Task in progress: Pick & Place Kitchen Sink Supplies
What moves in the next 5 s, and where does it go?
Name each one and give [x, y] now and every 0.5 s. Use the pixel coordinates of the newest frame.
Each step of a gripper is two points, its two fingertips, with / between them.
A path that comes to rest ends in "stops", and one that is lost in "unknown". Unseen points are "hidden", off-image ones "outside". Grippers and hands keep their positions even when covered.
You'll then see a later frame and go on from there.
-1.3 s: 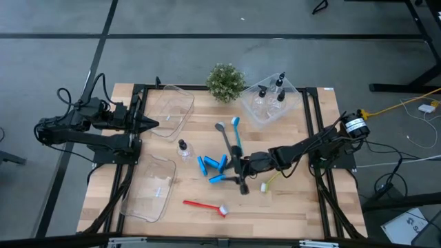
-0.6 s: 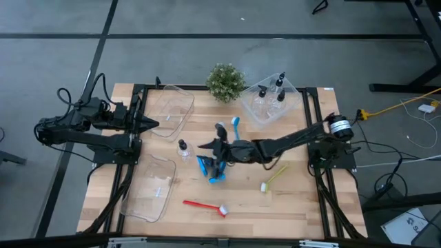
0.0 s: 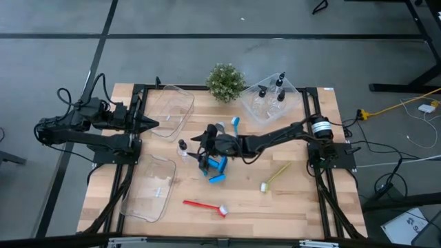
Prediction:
clear spray bottle with black cap: [185, 151] [185, 151] [185, 151] [186, 150] [189, 146] [193, 141] [210, 132] [237, 127] [262, 116] [265, 109] [263, 105]
robot's right gripper: [187, 152]/[191, 139] [185, 151]/[189, 137] [177, 153]/[181, 140] [178, 151]/[181, 142] [180, 148]/[181, 142] [186, 136]/[188, 129] [201, 126]/[203, 119] [233, 116]/[236, 109] [259, 104]/[263, 98] [272, 93]/[277, 89] [268, 88]/[274, 85]

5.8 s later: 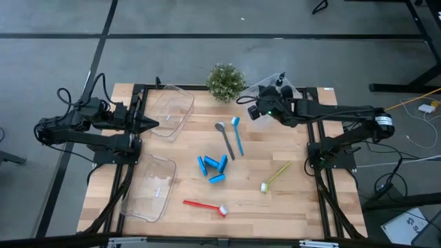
robot's right gripper: [258, 96]/[263, 93] [262, 101]/[267, 99] [264, 105]/[270, 102] [262, 107]/[271, 103] [264, 103]/[276, 98] [268, 106]/[274, 103] [263, 111]/[274, 105] [261, 116]/[271, 109] [259, 128]/[266, 120] [258, 148]/[262, 137] [262, 173]/[263, 160]

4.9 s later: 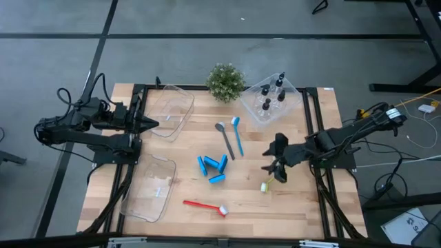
yellow-green dish brush: [275, 178] hidden hidden hidden hidden [269, 174] [257, 171] [238, 165] [220, 153] [212, 144] [212, 136]
robot's right gripper: [261, 168]/[262, 155] [266, 184]/[264, 171] [272, 185]/[270, 172] [274, 183]/[271, 172] [273, 180]/[272, 176] [272, 180]/[271, 179] [257, 173]/[257, 172] [234, 173]/[233, 171] [213, 147]/[213, 145] [207, 143]/[207, 141] [207, 134]/[207, 133]

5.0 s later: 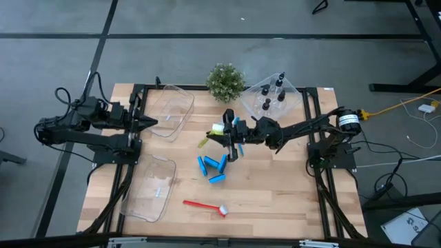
yellow-green dish brush: [212, 136] [204, 125] [203, 126] [202, 126] [202, 126] [202, 125] [199, 123] [184, 112] [175, 101] [172, 101] [177, 106]
robot's left gripper: [159, 122]/[159, 122] [158, 123]/[158, 123] [185, 131]/[185, 131] [197, 130]/[197, 133] [203, 123]/[203, 133] [204, 125]/[204, 131] [204, 124]/[204, 125] [189, 108]/[189, 109] [179, 97]/[179, 97] [175, 101]/[176, 102] [181, 103]/[181, 104]
robot's right gripper: [207, 134]/[207, 133] [200, 126]/[200, 124] [198, 125]/[198, 124] [198, 127]/[198, 125] [198, 127]/[198, 125] [198, 126]/[198, 124] [198, 129]/[198, 124] [206, 137]/[207, 128] [223, 144]/[223, 137] [232, 141]/[234, 135] [236, 144]/[237, 138]

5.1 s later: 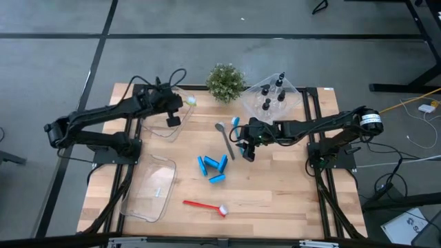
yellow-green dish brush: [178, 107] [175, 110] [175, 110] [173, 111] [171, 112] stops
robot's left gripper: [181, 102]/[182, 103] [177, 102]/[177, 103] [174, 102]/[175, 104] [172, 106]/[173, 107] [172, 105]/[174, 108] [174, 101]/[177, 105] [181, 98]/[183, 103] [184, 102]/[187, 107] [187, 107]/[189, 113] stops
robot's right gripper: [236, 144]/[238, 138] [236, 144]/[238, 138] [236, 144]/[238, 138] [236, 144]/[238, 138] [236, 144]/[238, 138] [241, 141]/[244, 136] [241, 139]/[244, 134] [242, 144]/[244, 138] [245, 162]/[247, 155] [247, 169]/[249, 163] [242, 162]/[245, 156]

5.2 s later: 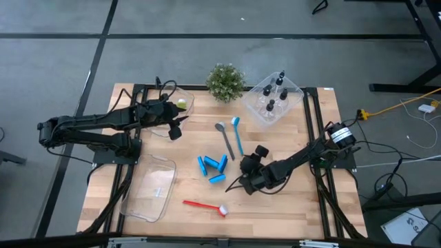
blue dish brush: [238, 134] [237, 135] [235, 135] [235, 135] [236, 134] [237, 132] [236, 130] [230, 130] [221, 125] [215, 116] [210, 107]
gray dish brush: [225, 139] [225, 139] [225, 139] [225, 139] [225, 139] [225, 139] [223, 142] [214, 155] stops
blue sponge: [217, 178] [217, 178] [217, 178] [217, 179] [219, 185] [222, 192] stops
robot's left gripper: [186, 110]/[188, 116] [186, 110]/[188, 116] [187, 110]/[188, 116] [187, 110]/[188, 116] [187, 110]/[188, 116] [187, 110]/[188, 116] [187, 110]/[188, 115] [185, 108]/[188, 113] [188, 112]/[190, 117] [199, 110]/[200, 115] [213, 109]/[214, 114]
robot's right gripper: [241, 161]/[244, 155] [239, 158]/[242, 152] [237, 156]/[241, 151] [238, 154]/[241, 149] [239, 158]/[242, 153] [239, 154]/[243, 150] [242, 148]/[244, 145] [241, 147]/[242, 146] [233, 144]/[233, 143] [232, 122]/[232, 121] [225, 122]/[225, 121]

